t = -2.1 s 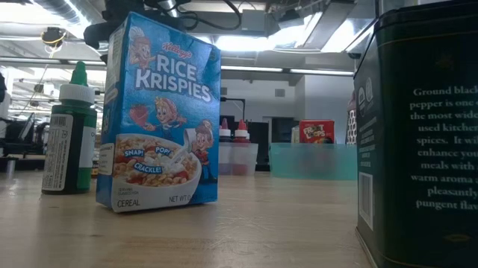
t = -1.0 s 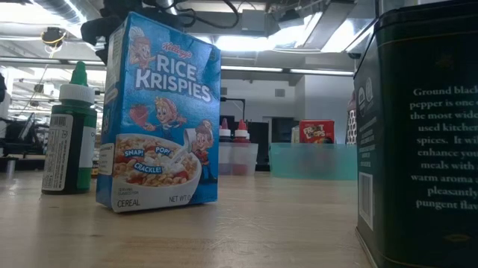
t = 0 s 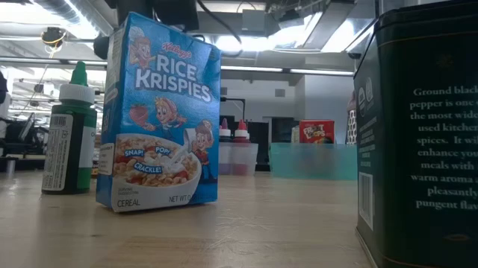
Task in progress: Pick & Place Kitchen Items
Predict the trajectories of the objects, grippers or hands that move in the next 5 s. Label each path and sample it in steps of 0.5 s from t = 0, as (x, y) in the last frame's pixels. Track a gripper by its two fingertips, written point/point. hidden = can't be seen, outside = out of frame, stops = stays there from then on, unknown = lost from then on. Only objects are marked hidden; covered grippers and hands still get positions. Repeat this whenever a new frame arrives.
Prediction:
green Apple Jacks cereal box: hidden hidden hidden (240, 65) (273, 86) (290, 109) (294, 121) (285, 139) (288, 138) (289, 138) (287, 144)
robot's left gripper: (153, 120)/(140, 115) (149, 120)/(141, 117) (175, 61)/(171, 57) (224, 52)/(222, 51) (268, 70)/(266, 69) (283, 95)/(282, 95) (286, 107)/(286, 106) (280, 121)/(280, 121) (283, 122)/(282, 122) stops

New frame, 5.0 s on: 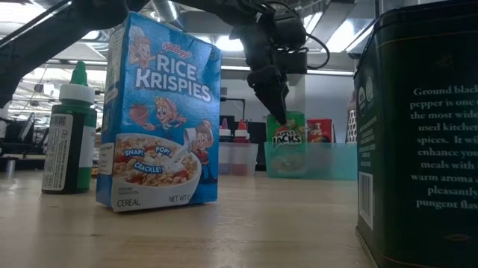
robot's left gripper: (285, 121)/(283, 121) (287, 121)/(284, 120) (287, 113)/(285, 112) (279, 85)/(275, 92) (211, 5)/outside outside outside outside outside outside outside

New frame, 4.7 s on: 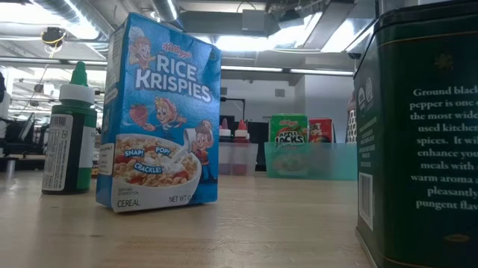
robot's right gripper: outside outside outside outside outside outside outside outside outside (295, 3)/outside (324, 42)/outside

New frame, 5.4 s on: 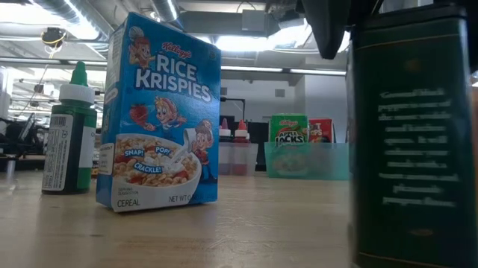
robot's right gripper: (332, 50)/(461, 66) (337, 43)/(420, 56) outside outside outside outside outside outside outside outside outside

